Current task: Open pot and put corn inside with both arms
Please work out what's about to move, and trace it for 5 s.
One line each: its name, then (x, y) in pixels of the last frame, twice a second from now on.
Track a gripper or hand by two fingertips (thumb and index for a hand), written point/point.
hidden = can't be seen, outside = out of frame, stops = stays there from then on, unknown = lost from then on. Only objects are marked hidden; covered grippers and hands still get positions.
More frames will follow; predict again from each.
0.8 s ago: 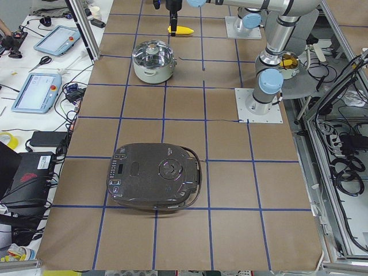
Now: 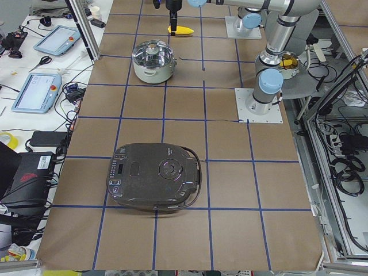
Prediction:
glass pot lid: (153, 53) (153, 53) (153, 53) (153, 53) (153, 53) (153, 53) (153, 53) (153, 53) (153, 53) (153, 53) (147, 58)
left gripper: (173, 36)/(173, 33) (173, 36)/(173, 33) (173, 36)/(173, 33) (173, 36)/(173, 33) (173, 36)/(173, 33) (165, 41)/(165, 37) (156, 47)/(156, 42) (147, 52)/(147, 47) (148, 52)/(149, 47) (149, 52)/(150, 48) (143, 55)/(144, 52)
human hand: outside outside (14, 32)/(20, 29) (11, 38)/(15, 36) (9, 39)/(13, 38) stops

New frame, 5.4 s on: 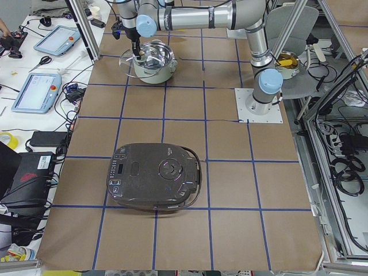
glass pot lid: (140, 63) (143, 86) (147, 104) (153, 109) (160, 115) stops
yellow corn cob: hidden hidden (153, 28) (154, 42) (155, 56) (155, 59) stops
left gripper: (137, 59)/(138, 56) (139, 84)/(140, 81) (142, 103)/(143, 99) (149, 108)/(149, 104) (155, 114)/(155, 109) (158, 88)/(158, 83) (160, 57)/(160, 51) (162, 44)/(162, 38) (164, 42)/(164, 37) stops
right gripper: (170, 27)/(170, 22) (155, 26)/(156, 21) (146, 30)/(147, 24) (147, 42)/(148, 37) (148, 55)/(149, 50) outside outside outside outside outside outside

